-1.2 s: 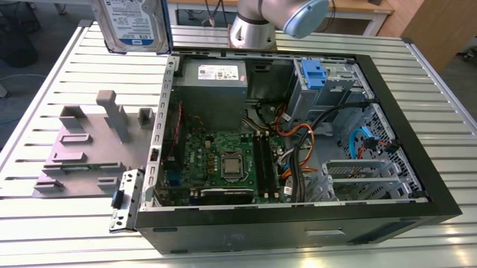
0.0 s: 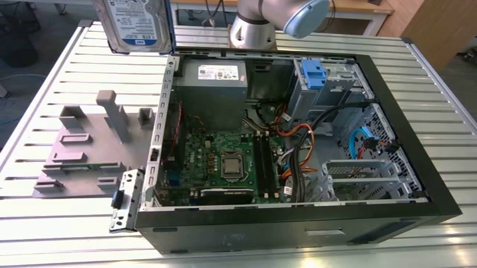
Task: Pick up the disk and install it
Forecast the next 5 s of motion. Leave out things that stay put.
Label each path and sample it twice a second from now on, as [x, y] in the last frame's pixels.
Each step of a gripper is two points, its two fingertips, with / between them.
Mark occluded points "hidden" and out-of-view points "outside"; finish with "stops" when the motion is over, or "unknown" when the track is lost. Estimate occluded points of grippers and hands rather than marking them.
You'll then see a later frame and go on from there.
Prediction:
hard disk in blue caddy: [137, 24] [138, 24] [140, 24] [141, 24] [143, 24] [144, 24] [145, 24] [146, 24] [148, 24] stops
gripper: outside/[112, 7] outside/[113, 7] outside/[115, 7] outside/[117, 7] outside/[118, 7] outside/[120, 7] outside/[122, 7] outside/[123, 7] outside/[125, 7] stops

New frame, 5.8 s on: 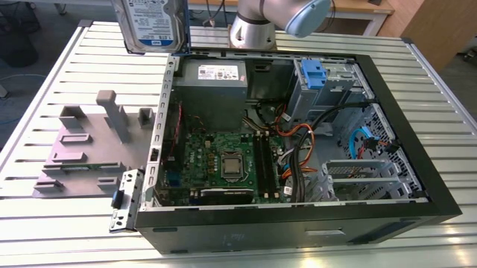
hard disk in blue caddy: [153, 24] [154, 24] [155, 24] [157, 24] [158, 24] [160, 24] [162, 24] [163, 24] [164, 24] stops
gripper: outside/[131, 7] outside/[132, 7] outside/[134, 7] outside/[135, 7] outside/[137, 7] outside/[139, 7] outside/[140, 7] outside/[142, 7] outside/[144, 7] stops

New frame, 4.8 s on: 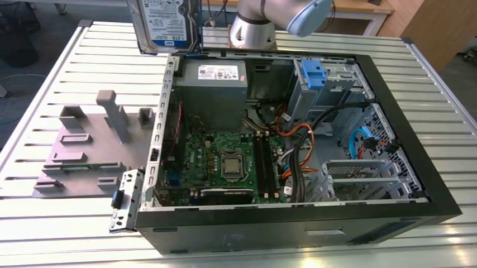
hard disk in blue caddy: [166, 25] [168, 25] [169, 25] [171, 25] [172, 25] [173, 25] [174, 25] [175, 25] stops
gripper: outside/[146, 7] outside/[147, 7] outside/[149, 7] outside/[150, 7] outside/[152, 7] outside/[153, 7] outside/[155, 7] outside/[156, 7] stops

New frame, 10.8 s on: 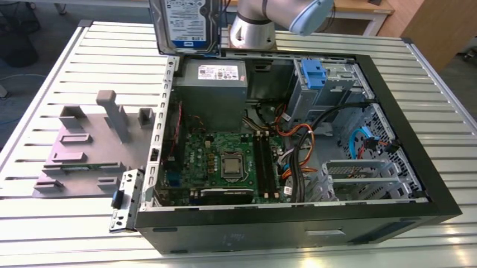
hard disk in blue caddy: [187, 25] [188, 25] [189, 25] [190, 25] [191, 25] [192, 25] [193, 25] [193, 25] stops
gripper: outside/[168, 7] outside/[169, 7] outside/[170, 7] outside/[171, 7] outside/[172, 7] outside/[173, 7] outside/[174, 7] outside/[175, 7] stops

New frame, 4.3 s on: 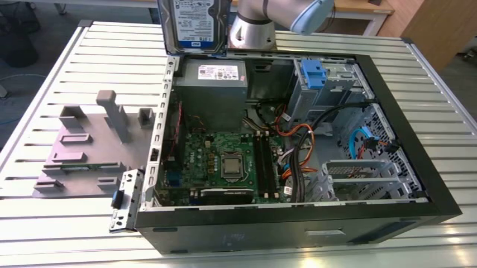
hard disk in blue caddy: [195, 25] [196, 25] [197, 25] [198, 25] [199, 25] [201, 25] [202, 25] [203, 25] [204, 25] stops
gripper: outside/[177, 7] outside/[178, 7] outside/[179, 7] outside/[181, 7] outside/[182, 7] outside/[183, 7] outside/[184, 7] outside/[186, 7] outside/[187, 7] stops

